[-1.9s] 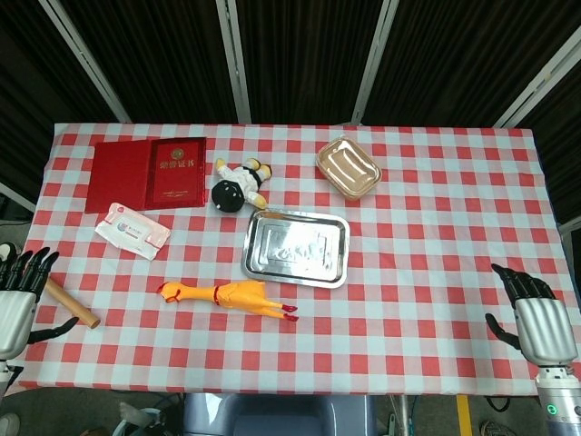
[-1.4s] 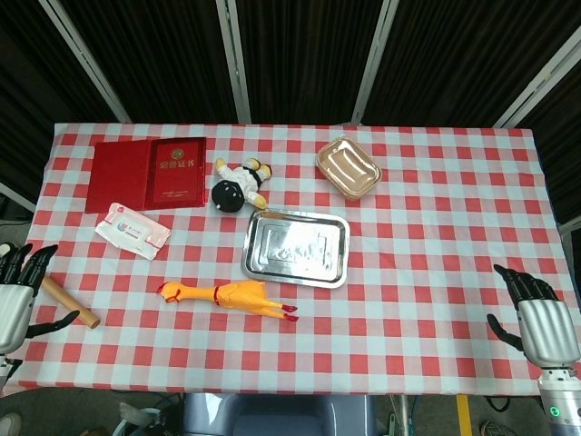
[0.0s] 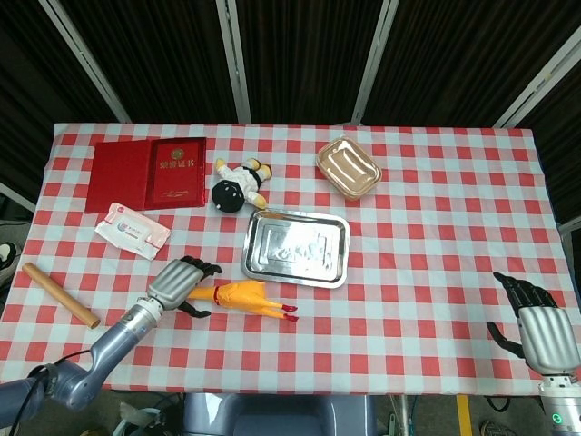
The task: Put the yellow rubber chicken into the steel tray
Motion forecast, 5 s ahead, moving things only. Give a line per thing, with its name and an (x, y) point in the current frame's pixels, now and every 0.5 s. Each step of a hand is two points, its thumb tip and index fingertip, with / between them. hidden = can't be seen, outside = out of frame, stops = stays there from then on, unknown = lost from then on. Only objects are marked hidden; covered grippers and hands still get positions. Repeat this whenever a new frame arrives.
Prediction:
yellow rubber chicken: (231, 297) (231, 295) (235, 288) (241, 279) (255, 261) (278, 258) (295, 261) (307, 264) (314, 267) stops
left robot hand: (210, 313)/(221, 271) (218, 304)/(222, 277) (224, 296)/(224, 275) (229, 286)/(232, 264) (241, 267)/(248, 244) (265, 264)/(275, 239) (282, 268)/(295, 242) (294, 271)/(308, 246) (302, 273)/(317, 249) stops
right robot hand: (489, 322)/(494, 272) (494, 325)/(501, 275) (497, 325)/(505, 276) (479, 320)/(487, 270) (424, 314)/(421, 263) (375, 295)/(369, 247) (356, 288)/(350, 248) (348, 287)/(342, 248) (345, 288)/(340, 243) (346, 282)/(344, 251) (347, 280)/(344, 250)

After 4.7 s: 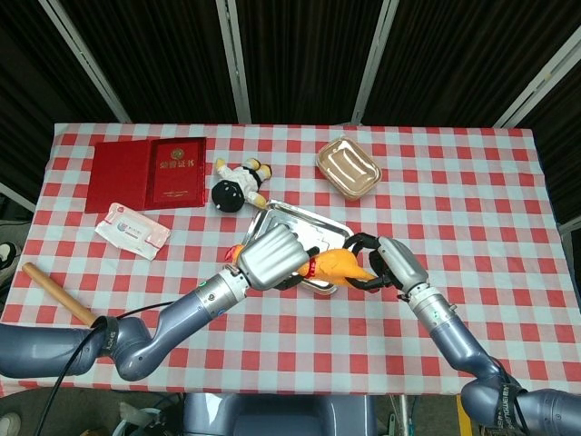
yellow rubber chicken: (317, 266) (316, 265) (316, 264) (319, 266) (319, 266) (318, 266) (315, 266) (291, 246) (282, 236) (280, 235) (272, 245)
left robot hand: (304, 276)/(318, 252) (301, 272)/(315, 247) (301, 270)/(315, 246) (303, 273)/(318, 249) (304, 275)/(318, 250) (302, 274)/(316, 249) (299, 273)/(313, 248) (276, 254)/(285, 228) (269, 245)/(275, 221) (267, 244)/(273, 220) (259, 256)/(277, 207)
right robot hand: (346, 278)/(344, 248) (348, 282)/(344, 251) (350, 291)/(344, 245) (350, 288)/(344, 251) (349, 281)/(345, 249) (353, 289)/(348, 241) (362, 295)/(356, 228) (395, 278)/(401, 208) (407, 275)/(416, 205) (410, 275)/(420, 207) (410, 277)/(421, 208)

